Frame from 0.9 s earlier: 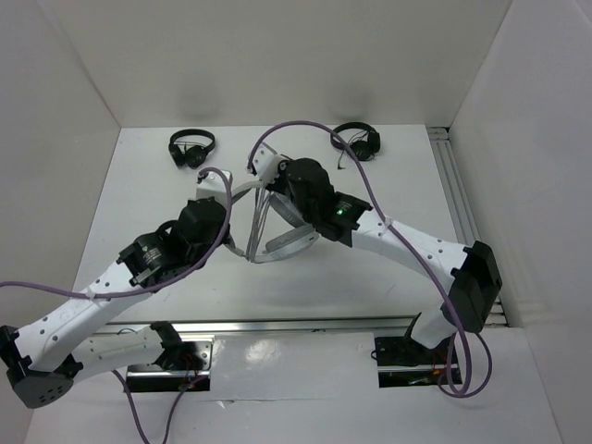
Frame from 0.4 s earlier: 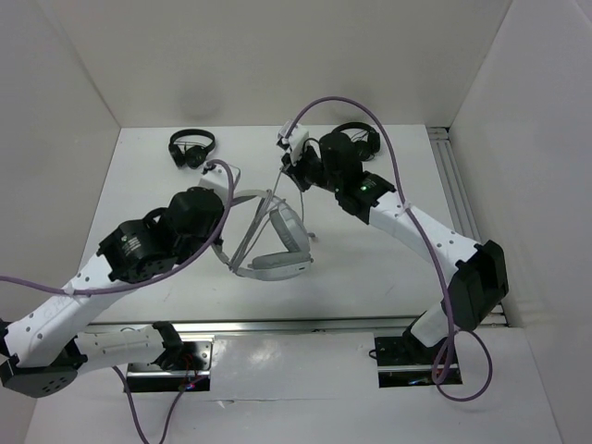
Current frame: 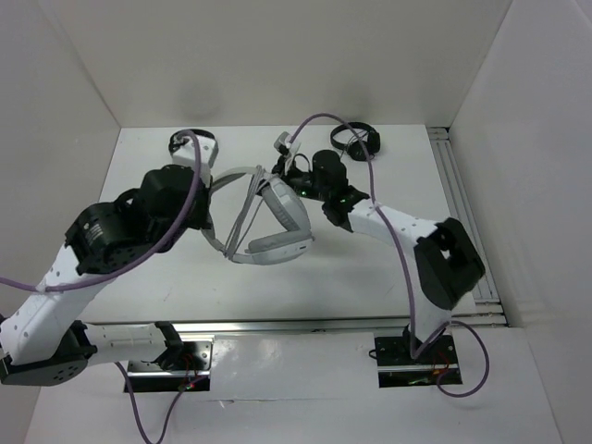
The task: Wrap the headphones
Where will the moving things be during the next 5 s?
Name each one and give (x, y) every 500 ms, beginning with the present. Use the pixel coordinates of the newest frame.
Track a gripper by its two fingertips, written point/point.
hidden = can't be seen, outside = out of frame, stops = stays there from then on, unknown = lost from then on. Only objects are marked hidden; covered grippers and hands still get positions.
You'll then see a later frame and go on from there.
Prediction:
white-grey headphones with cable: (258, 216) (248, 191) (229, 176) (233, 184) (238, 197) (249, 242) (263, 254) (271, 252) (277, 252) (272, 251) (271, 247)
robot's left gripper: (208, 198)/(209, 198) (193, 178)/(193, 178) (171, 174)/(171, 174) (167, 175)/(167, 175) (189, 189)/(190, 189) (214, 231)/(214, 231) (226, 240)/(226, 240) (237, 241)/(237, 241) (240, 238)/(241, 238) (236, 236)/(236, 236) (236, 233)/(236, 233)
robot's right gripper: (252, 190)/(253, 188) (221, 234)/(221, 233) (221, 255)/(222, 253) (226, 260)/(226, 259) (217, 298)/(217, 296) (247, 269)/(248, 266) (266, 239)/(268, 236) (273, 223)/(275, 219) (275, 219)/(280, 210) (279, 219)/(291, 201) (279, 222)/(294, 200)

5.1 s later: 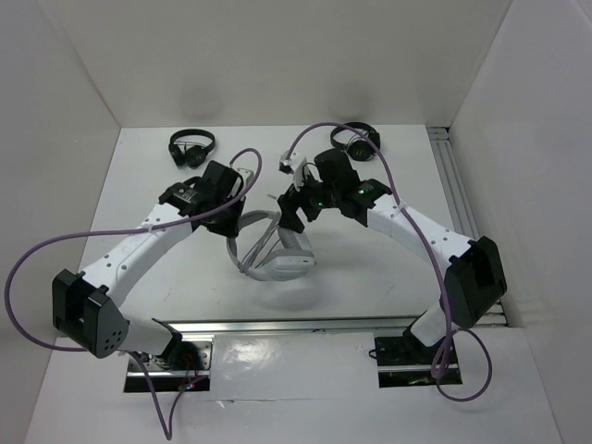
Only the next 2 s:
white-grey headphones with cable: (271, 246) (268, 232) (277, 209) (280, 204) (283, 203)
robot's left gripper: (236, 233)/(236, 233) (230, 224)/(230, 224) (241, 214)/(241, 214) (239, 210)/(263, 205) (216, 183)/(245, 174)
robot's right gripper: (280, 224)/(294, 202) (291, 180)/(315, 162) (308, 206)/(334, 191) (301, 220)/(326, 203) (307, 216)/(335, 203)

